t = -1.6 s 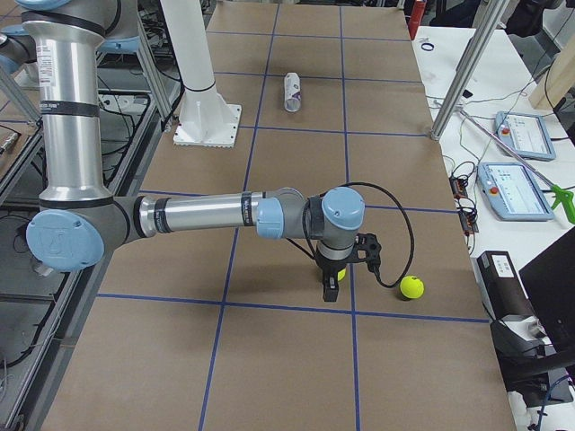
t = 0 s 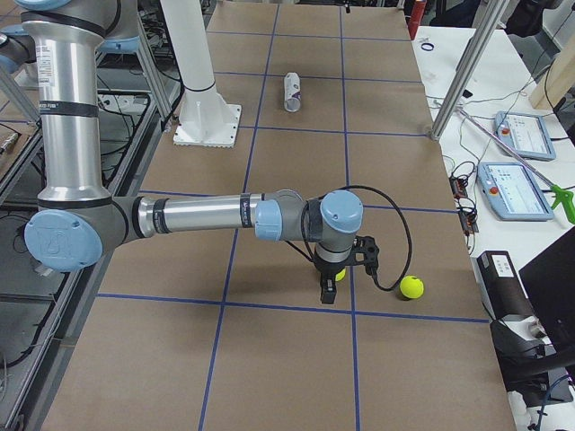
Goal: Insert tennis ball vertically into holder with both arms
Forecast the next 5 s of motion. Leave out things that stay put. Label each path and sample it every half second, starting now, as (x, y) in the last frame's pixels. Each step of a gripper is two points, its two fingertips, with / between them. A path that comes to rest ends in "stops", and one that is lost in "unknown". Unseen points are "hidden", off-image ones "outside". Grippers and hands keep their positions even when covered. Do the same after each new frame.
robot's left gripper: (360, 9)/(346, 15) (354, 37)/(337, 41) (335, 65)/(316, 67) (325, 74)/(306, 74) (313, 88)/(294, 88) (307, 93)/(288, 94) (304, 95)/(286, 96) (300, 99)/(282, 99) (297, 103)/(279, 103) (295, 105)/(277, 105) (295, 110)/(277, 109)

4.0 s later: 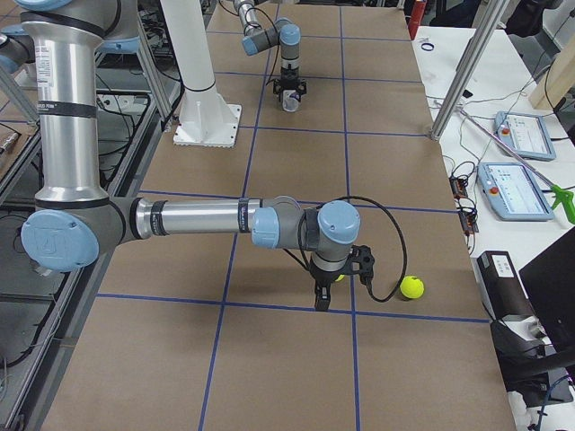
tennis ball can: (291, 92) (290, 94) (289, 95) (289, 94) (289, 92) (290, 84) (296, 79) (305, 80) (312, 87) (319, 96) (326, 104)
robot's left gripper: (297, 103)/(279, 103) (295, 105)/(277, 105) (294, 110)/(277, 109) (295, 112)/(278, 112) (295, 109)/(279, 109) (296, 95)/(280, 96) (305, 78)/(287, 80) (316, 74)/(298, 77) (332, 78)/(315, 81) (338, 85)/(322, 88) (337, 93)/(321, 96)
robot's right gripper: (318, 274)/(319, 305) (318, 275)/(318, 306) (318, 275)/(318, 307) (318, 275)/(318, 307) (318, 275)/(318, 307) (319, 274)/(319, 306) (321, 273)/(321, 304) (322, 270)/(323, 301) (330, 259)/(333, 289) (343, 238)/(349, 268) (347, 230)/(353, 260)

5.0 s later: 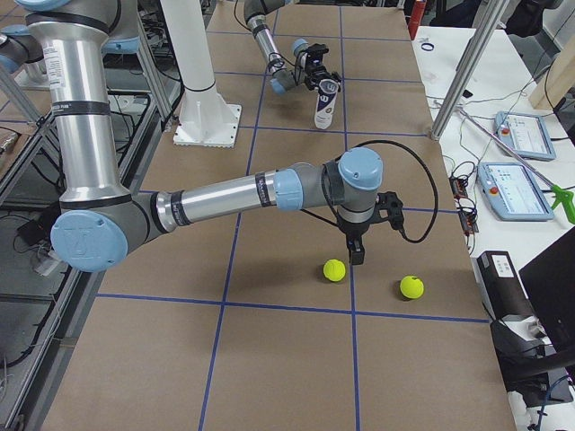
robot's right gripper: (347, 230)/(353, 260) (347, 227)/(353, 257) (347, 215)/(350, 244) (346, 213)/(349, 242) (346, 213)/(349, 242) (346, 213)/(349, 242) (345, 213)/(349, 242) (342, 213)/(345, 240) (335, 227)/(337, 253) (332, 245)/(332, 271) (334, 251)/(335, 277)

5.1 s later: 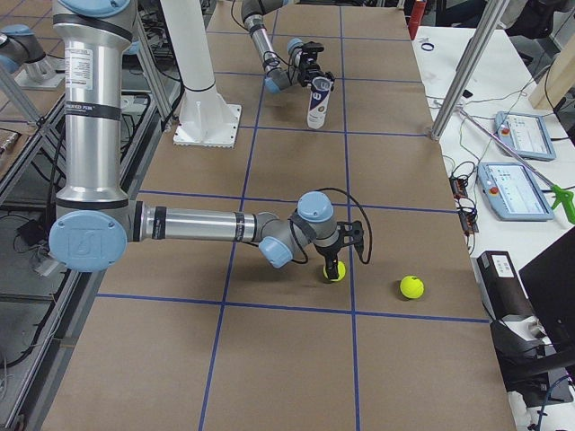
yellow tennis ball: (334, 270) (334, 270) (334, 269) (333, 267) (338, 232) (347, 167) (349, 106) (337, 78) (329, 76) (321, 74) (317, 75)
robot's right gripper: (335, 250)/(336, 276) (336, 256)/(338, 281) (336, 254)/(338, 278) (334, 260)/(336, 278) (340, 234)/(342, 251) (352, 157)/(351, 174) (355, 96)/(349, 112) (340, 70)/(334, 84) (328, 65)/(322, 78) (322, 69)/(316, 81) (321, 72)/(315, 84)

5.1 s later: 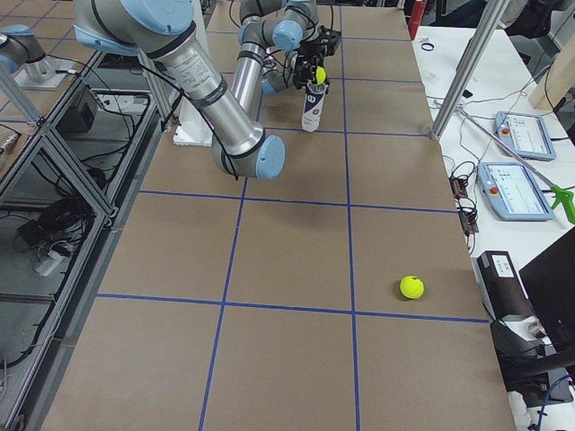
yellow tennis ball: (316, 75) (316, 77) (317, 84) (317, 84) (316, 83) (316, 83) (315, 86) (310, 102) (304, 124) stops
robot's right gripper: (321, 72)/(315, 84) (320, 73)/(314, 85) (321, 71)/(312, 87) (320, 69)/(312, 86) (325, 69)/(318, 86) (326, 70)/(320, 87) (327, 72)/(320, 89) (330, 80)/(325, 97) (336, 87)/(332, 104) (341, 89)/(337, 107) (346, 99)/(343, 117)

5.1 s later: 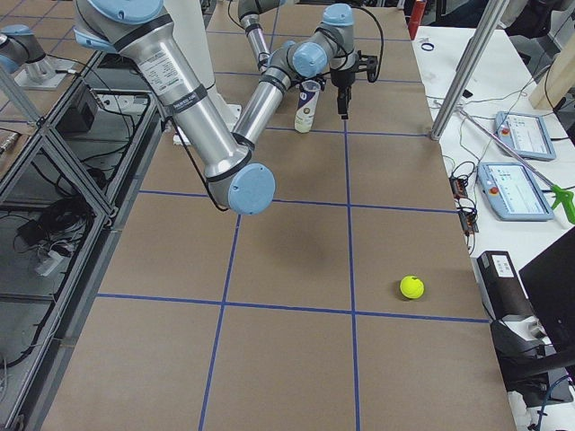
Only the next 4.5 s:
robot's right gripper: (347, 101)/(345, 119) (349, 103)/(346, 121) (355, 116)/(355, 135) (373, 151)/(376, 171) (391, 201)/(399, 224) (386, 243)/(394, 267) (393, 266)/(401, 293) (405, 267)/(412, 294) (411, 274)/(416, 300) (411, 269)/(415, 294)

